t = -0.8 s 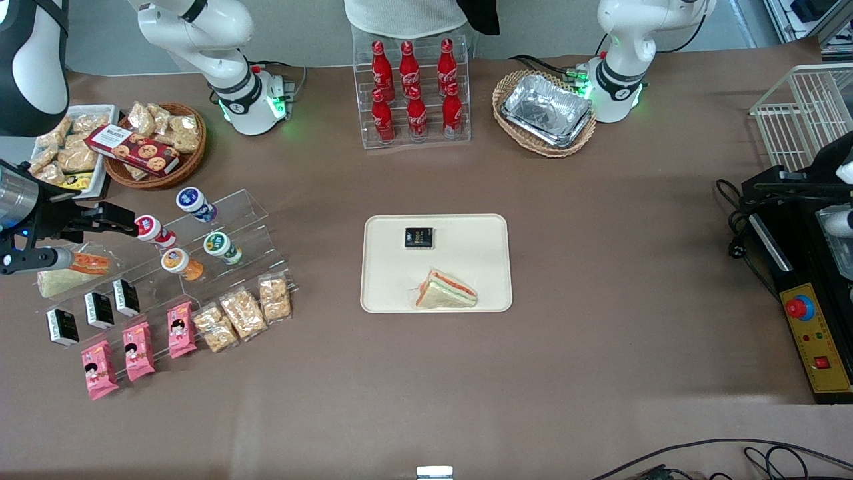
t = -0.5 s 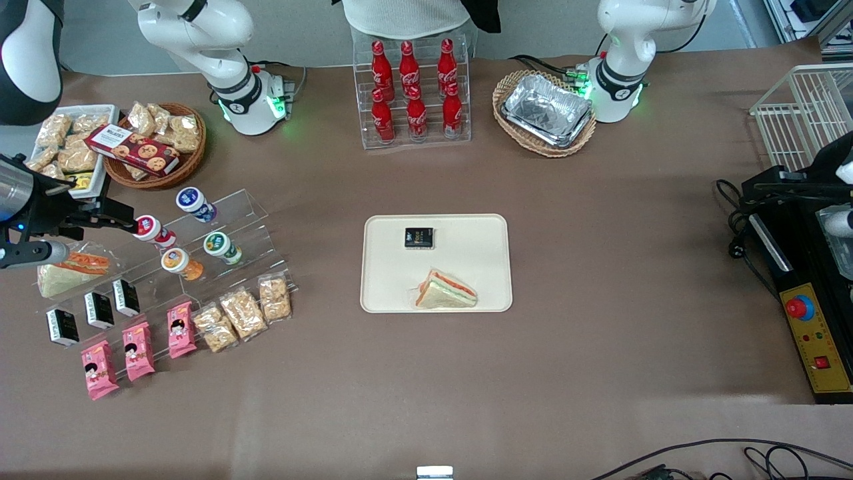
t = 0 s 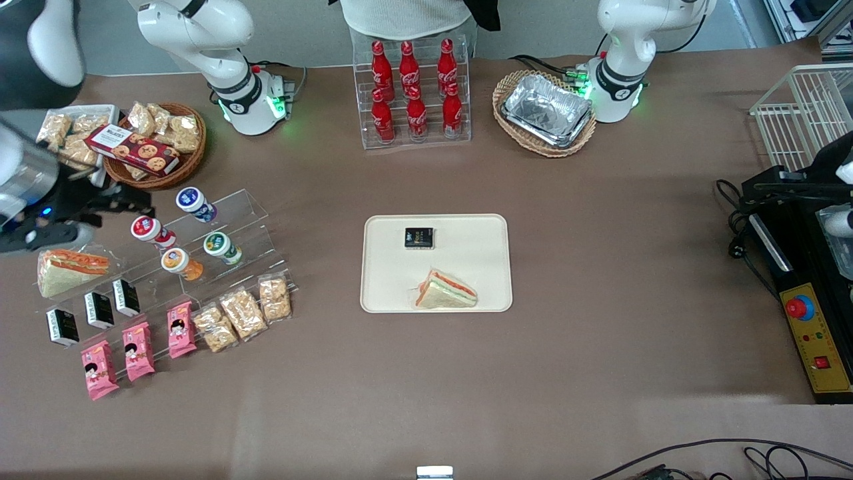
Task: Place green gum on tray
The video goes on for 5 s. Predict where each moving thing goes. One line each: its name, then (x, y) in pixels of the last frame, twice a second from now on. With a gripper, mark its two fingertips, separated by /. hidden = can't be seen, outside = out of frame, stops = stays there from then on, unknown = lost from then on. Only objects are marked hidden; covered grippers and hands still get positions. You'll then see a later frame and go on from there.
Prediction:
green gum bottle with white lid: (221, 247) (221, 247) (221, 247) (221, 247) (221, 247) (223, 247) (223, 249) (210, 244) (184, 221) (251, 200) (329, 212)
gripper: (105, 222)/(153, 213) (128, 193)/(175, 184) (157, 220)/(199, 212) (197, 244)/(233, 236) (204, 249)/(240, 241) (206, 248)/(240, 241) (213, 247)/(235, 243) (197, 244)/(220, 239) (156, 216)/(183, 210) (234, 186)/(262, 185) (319, 203)/(345, 205)

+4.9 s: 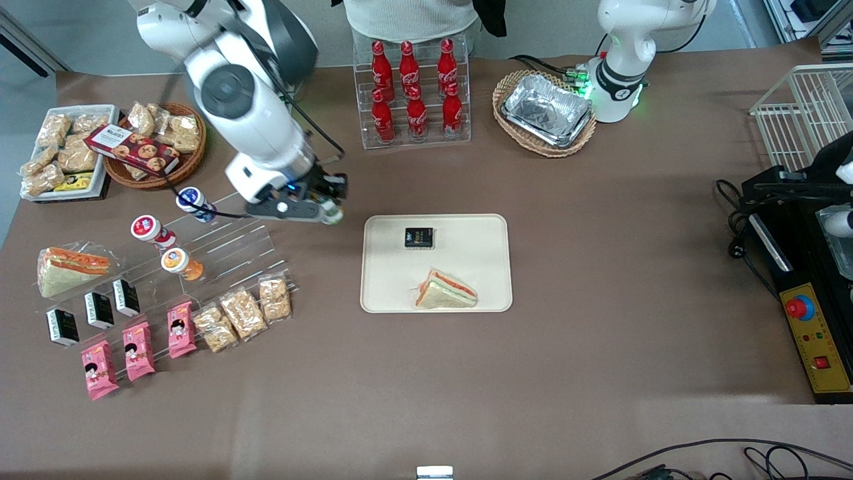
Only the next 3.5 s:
green gum bottle with white lid: (327, 211) (352, 228) (377, 237) stops
gripper: (312, 200)/(338, 201) (346, 223)/(369, 223) (364, 233)/(385, 234) (373, 231)/(394, 231) (372, 232)/(394, 231) (364, 233)/(397, 233) (314, 215)/(354, 215) (164, 247)/(209, 244)

